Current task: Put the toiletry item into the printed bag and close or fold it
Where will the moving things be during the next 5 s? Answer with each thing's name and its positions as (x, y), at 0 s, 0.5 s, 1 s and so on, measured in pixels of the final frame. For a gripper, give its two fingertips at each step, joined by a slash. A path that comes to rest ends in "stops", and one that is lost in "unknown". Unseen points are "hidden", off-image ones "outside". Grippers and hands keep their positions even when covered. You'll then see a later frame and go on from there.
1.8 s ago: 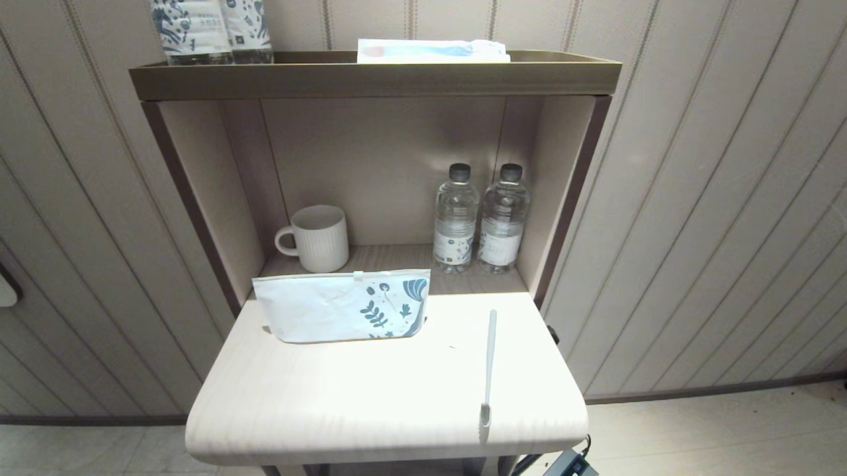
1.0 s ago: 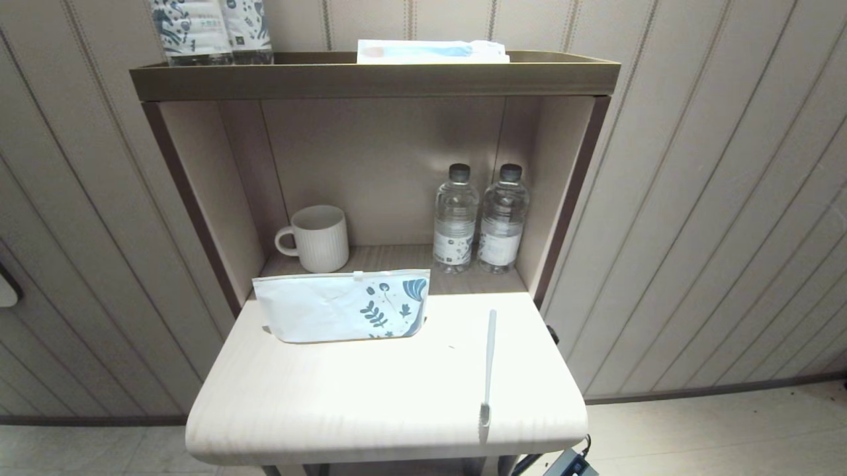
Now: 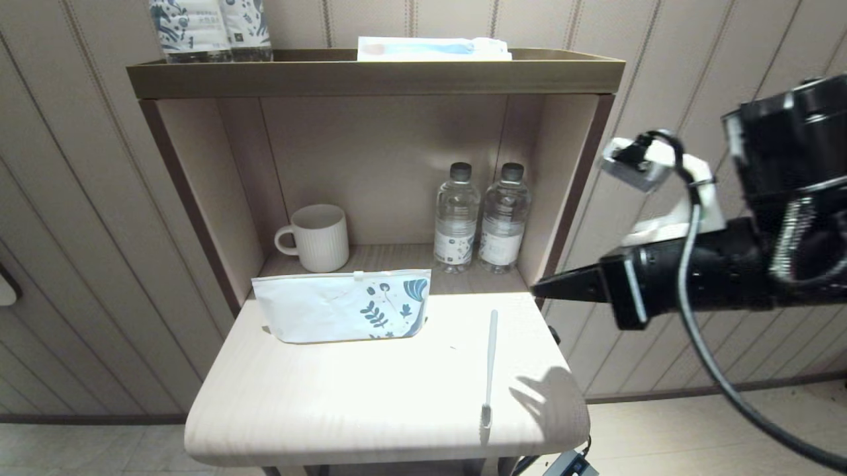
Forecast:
white zip bag with blue leaf print: (344, 305) (344, 305) (344, 305) (344, 305) (344, 305) (345, 297) (363, 274) (412, 261) (468, 298) (420, 368) (389, 336)
robot's left gripper: outside outside outside outside outside outside outside outside (46, 242)/(47, 242) (257, 262)/(257, 264) (334, 267)/(335, 268)
robot's right gripper: (534, 287)/(541, 283) (441, 293)/(471, 270) (415, 314)/(443, 281) (399, 305)/(428, 273) (375, 316)/(403, 282) (378, 308)/(393, 290) (391, 296)/(392, 295) (459, 265)/(460, 264) (535, 301)/(536, 299) (483, 408)/(483, 403) (446, 341)/(446, 338)

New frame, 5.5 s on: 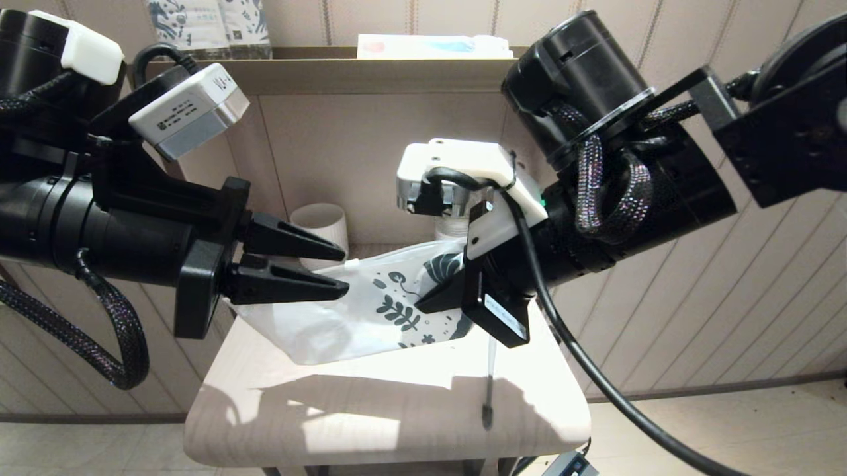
white zip bag with blue leaf print: (360, 305) (363, 307) (367, 308) (369, 310) (368, 315) (367, 318) (374, 316) (399, 312) (443, 308) (467, 312) (460, 313)
robot's left gripper: (342, 252)/(345, 283) (344, 246)/(352, 311) (355, 241)/(366, 313) (357, 239)/(370, 316) (358, 262)/(364, 296) (361, 284)/(361, 288) (360, 289)/(360, 292) (355, 299)/(355, 303) (336, 312)/(336, 315) (332, 323)/(332, 326) (341, 314)/(341, 317)
robot's right gripper: (418, 305)/(419, 301) (415, 312)/(416, 308) (413, 312)/(414, 309) (414, 314)/(415, 311) (415, 315)/(416, 311) (415, 315)/(415, 312) (425, 314)/(425, 311) (458, 300)/(459, 297) (510, 299)/(510, 296) (526, 306)/(527, 302) (516, 318)/(516, 315)

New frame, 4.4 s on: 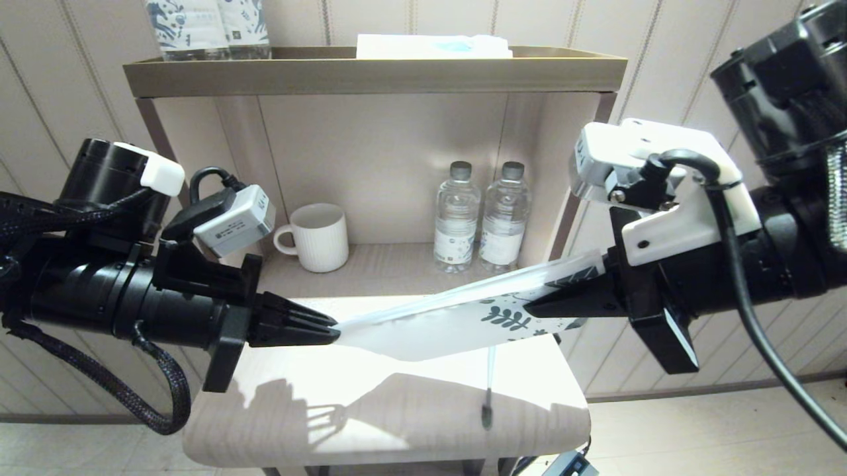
white zip bag with blue leaf print: (468, 312) (461, 313) (454, 313) (447, 313) (436, 311) (426, 310) (416, 308) (406, 306) (396, 304) (389, 304) (390, 308)
robot's left gripper: (332, 323)/(332, 326) (340, 314)/(340, 317) (343, 311)/(343, 314) (342, 295)/(349, 336) (342, 301)/(349, 358) (341, 293)/(350, 354) (343, 300)/(349, 340) (346, 319)/(346, 320) (347, 317)/(347, 318) (356, 327)/(356, 328) (359, 330)/(359, 332)
robot's right gripper: (530, 305)/(530, 302) (516, 317)/(517, 314) (507, 318)/(508, 314) (507, 319)/(508, 316) (495, 309)/(496, 306) (478, 311)/(479, 308) (478, 316)/(478, 313) (475, 316)/(475, 313) (463, 324)/(464, 320) (417, 318)/(417, 315) (414, 317)/(415, 314)

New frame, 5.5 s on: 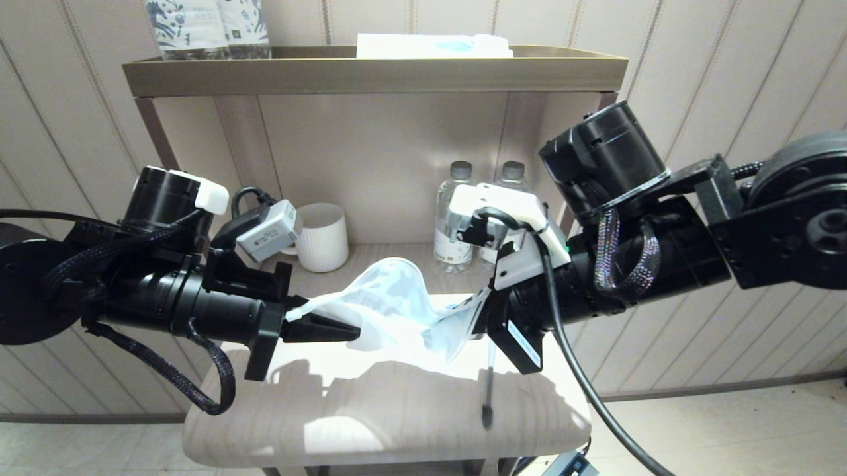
white zip bag with blue leaf print: (390, 312) (394, 313) (398, 313) (406, 306) (399, 273) (396, 266) (392, 262) (388, 258) stops
robot's left gripper: (358, 325)/(359, 327) (359, 324)/(359, 326) (359, 324)/(359, 325) (357, 320)/(357, 322) (341, 297)/(342, 298) stops
robot's right gripper: (438, 329)/(439, 326) (444, 325)/(445, 322) (442, 351)/(457, 302) (456, 378)/(474, 306) (522, 374)/(542, 298) (533, 323)/(590, 278) (515, 336)/(588, 297) (479, 365)/(545, 328) (473, 370)/(537, 338) (463, 360)/(528, 336) (467, 358)/(521, 339)

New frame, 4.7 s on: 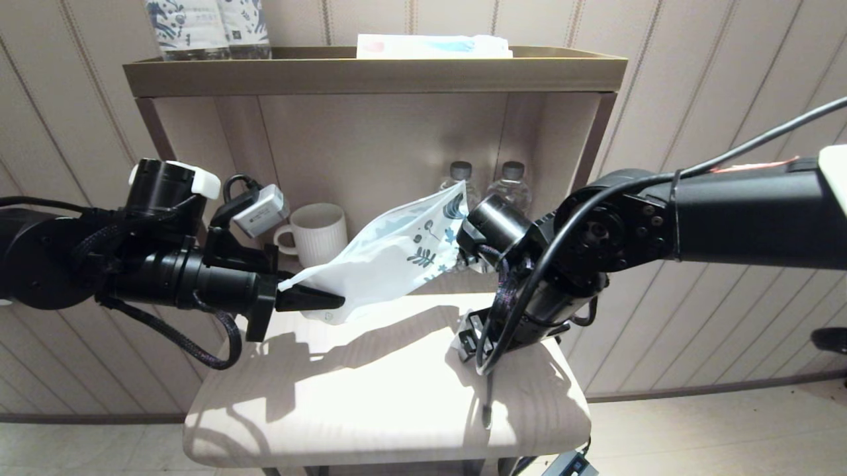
white zip bag with blue leaf print: (383, 257) (383, 257) (385, 258) (388, 260) (393, 264) (398, 284) (408, 301) (427, 314) (435, 318) stops
pale toothbrush with dark bristles: (490, 369) (501, 368) (510, 361) (516, 345) (523, 313) (519, 271) (512, 233) (500, 196) (465, 206) (425, 227) (423, 254)
robot's left gripper: (342, 295)/(342, 297) (343, 295)/(343, 297) (343, 295)/(344, 296) (344, 296)/(344, 297) (343, 298)/(344, 299) (344, 308)/(344, 309) (353, 322)/(353, 323) (360, 319)/(360, 321) (373, 323)/(373, 325) stops
robot's right gripper: (462, 360)/(527, 337) (476, 356)/(512, 343) (492, 348)/(495, 347) (496, 328)/(499, 327) (499, 282)/(502, 282) (494, 239)/(497, 237) (483, 224)/(485, 220) (485, 195)/(487, 192) (414, 174)/(417, 172) (392, 213)/(396, 210) (400, 239)/(403, 236)

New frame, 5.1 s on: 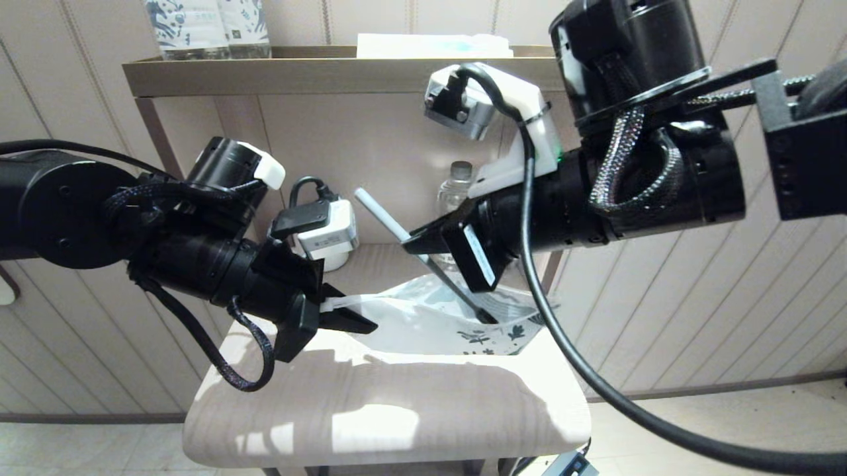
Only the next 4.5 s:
white zip bag with blue leaf print: (441, 319) (446, 323) (451, 333) (457, 338) (457, 338) (454, 334) (450, 329) (448, 327) (448, 326) (450, 320)
pale toothbrush with dark bristles: (425, 258) (456, 283) (466, 307) (473, 315) (475, 325) (472, 328) (467, 325) (468, 326) (472, 328) (474, 322)
robot's left gripper: (374, 320)/(374, 322) (376, 314)/(376, 316) (379, 307)/(379, 309) (381, 310)/(382, 311) (388, 298)/(388, 299) (389, 296)/(389, 298) (387, 292)/(387, 294) (387, 289)/(387, 291) (389, 284)/(390, 286) (392, 280)/(392, 281)
robot's right gripper: (406, 244)/(408, 241) (444, 278)/(446, 274) (451, 307)/(452, 303) (457, 309)/(458, 304) (461, 327)/(462, 322) (454, 321)/(456, 317) (448, 321)/(450, 317) (460, 317)/(461, 313) (463, 323)/(464, 319) (460, 312)/(462, 308)

